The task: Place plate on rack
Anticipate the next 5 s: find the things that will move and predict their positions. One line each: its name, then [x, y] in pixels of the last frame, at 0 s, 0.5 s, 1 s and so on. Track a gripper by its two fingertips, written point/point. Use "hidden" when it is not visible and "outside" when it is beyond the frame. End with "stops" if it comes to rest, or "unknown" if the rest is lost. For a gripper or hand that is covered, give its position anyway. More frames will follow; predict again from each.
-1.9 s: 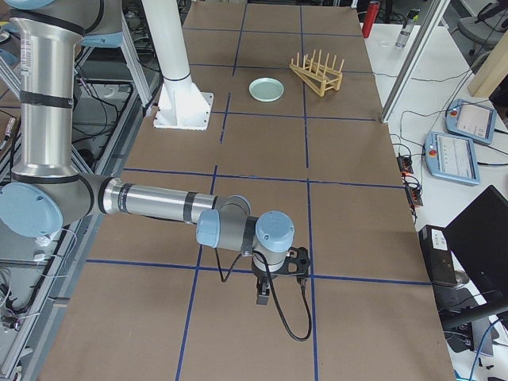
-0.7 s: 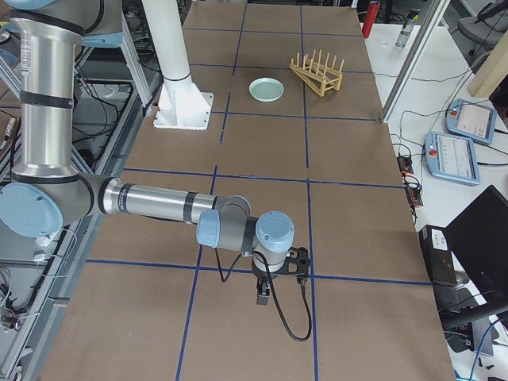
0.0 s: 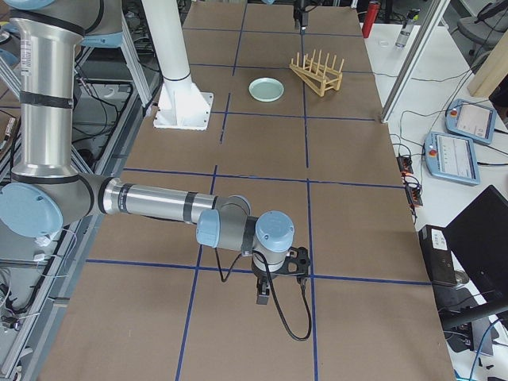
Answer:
pale green plate: [266, 90] [266, 90] [266, 90] [266, 90] [266, 89] [265, 88] [280, 71] [297, 52] [313, 36] [327, 36] [337, 36]
right gripper: [302, 33]/[297, 29] [298, 72]/[295, 68] [291, 89]/[289, 85] [282, 96]/[280, 91] [274, 100]/[273, 96] [273, 99]/[272, 96] [287, 74]/[286, 72] [303, 45]/[302, 44] [318, 22]/[317, 20] [331, 20]/[329, 20] [340, 19]/[338, 20]

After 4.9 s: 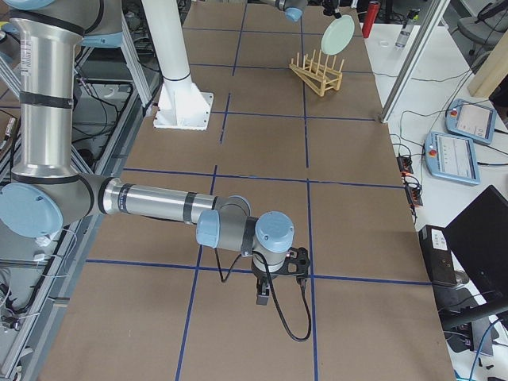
pale green plate: [337, 35] [337, 39] [337, 43] [335, 49] [330, 58] stops
right gripper: [340, 18]/[338, 19] [339, 22]/[338, 23] [339, 27]/[338, 27] [338, 33]/[336, 33] [333, 43]/[331, 44] [328, 41]/[325, 41] [322, 38]/[318, 36] [318, 36]/[313, 33] outside outside outside

